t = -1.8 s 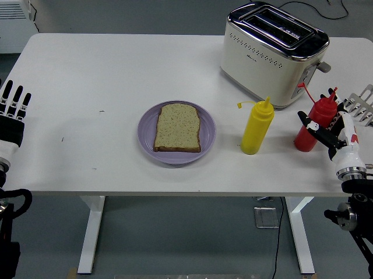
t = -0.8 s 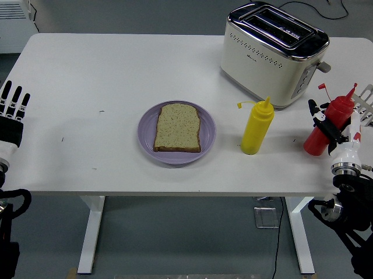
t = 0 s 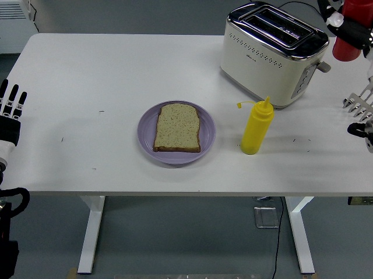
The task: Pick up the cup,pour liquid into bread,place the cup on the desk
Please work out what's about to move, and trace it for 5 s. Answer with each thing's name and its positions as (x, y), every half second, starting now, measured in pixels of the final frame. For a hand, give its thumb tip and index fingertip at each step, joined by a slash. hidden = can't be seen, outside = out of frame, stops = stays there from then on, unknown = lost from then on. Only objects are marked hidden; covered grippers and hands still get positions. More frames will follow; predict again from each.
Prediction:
red squeeze bottle: (354, 24) (293, 19) (254, 39) (249, 47) (260, 36) (262, 26) (290, 16) (330, 0) (349, 17) (360, 62) (340, 98)
right hand: (320, 0)/(335, 0) (261, 24)/(262, 9) (231, 57)/(222, 29) (229, 67)/(219, 37) (238, 56)/(226, 28) (239, 46)/(229, 18) (260, 26)/(261, 10) (301, 0)/(312, 0) (333, 3)/(348, 4) (343, 31)/(357, 36) (323, 74)/(334, 79)

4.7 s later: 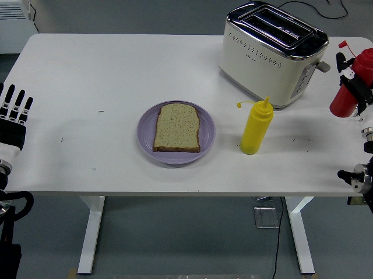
red squeeze bottle: (354, 80) (330, 109) (315, 115) (314, 121) (316, 121) (314, 124) (320, 119) (325, 123) (329, 124) (319, 124) (321, 125)
right hand: (339, 55)/(351, 60) (312, 87)/(323, 92) (297, 94)/(308, 98) (294, 100)/(305, 105) (297, 100)/(308, 105) (291, 110)/(303, 116) (298, 107)/(303, 105) (310, 98)/(318, 92) (326, 88)/(351, 68) (335, 68)/(365, 43) outside

